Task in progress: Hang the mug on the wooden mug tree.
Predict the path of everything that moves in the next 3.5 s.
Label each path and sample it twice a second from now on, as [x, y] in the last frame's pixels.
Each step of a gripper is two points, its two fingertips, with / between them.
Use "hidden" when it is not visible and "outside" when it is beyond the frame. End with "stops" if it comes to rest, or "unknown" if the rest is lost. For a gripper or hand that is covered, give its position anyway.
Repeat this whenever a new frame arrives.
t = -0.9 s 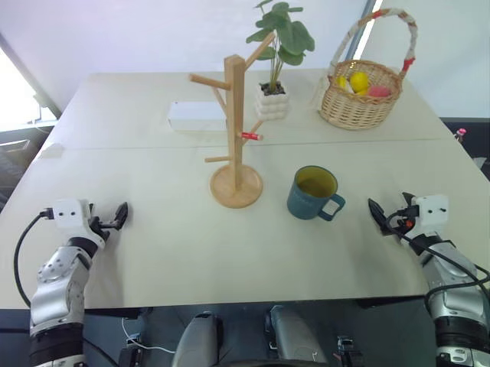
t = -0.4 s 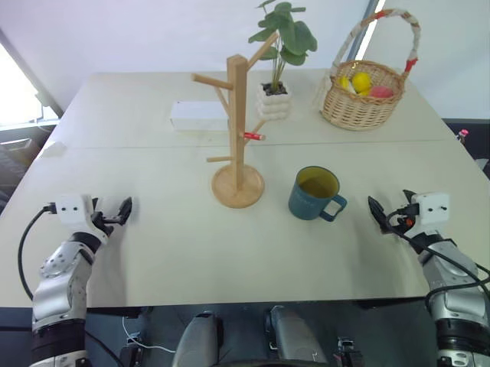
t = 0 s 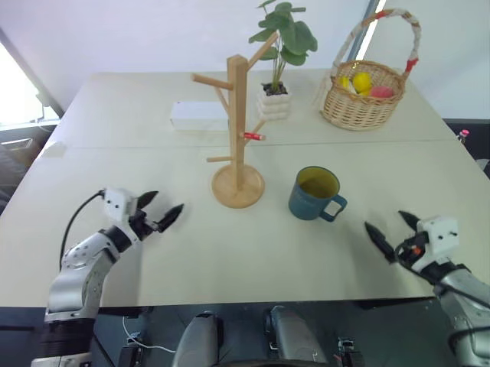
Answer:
teal mug with yellow-green interior: [315, 193] [315, 193] [317, 197] [312, 204] [271, 191] [260, 169] [256, 167] [252, 165]
left gripper: [159, 191]/[184, 203] [237, 209]/[253, 240] [240, 205]/[257, 237] [232, 203]/[250, 233] [208, 189]/[227, 215] [197, 181]/[218, 205] [193, 182]/[214, 205] [188, 182]/[211, 204]
right gripper: [364, 222]/[398, 210] [328, 221]/[359, 205] [336, 206]/[366, 199] [329, 202]/[339, 198] [288, 166]/[292, 160] [277, 142]/[281, 134] [271, 139]/[280, 120] [265, 135]/[279, 107]

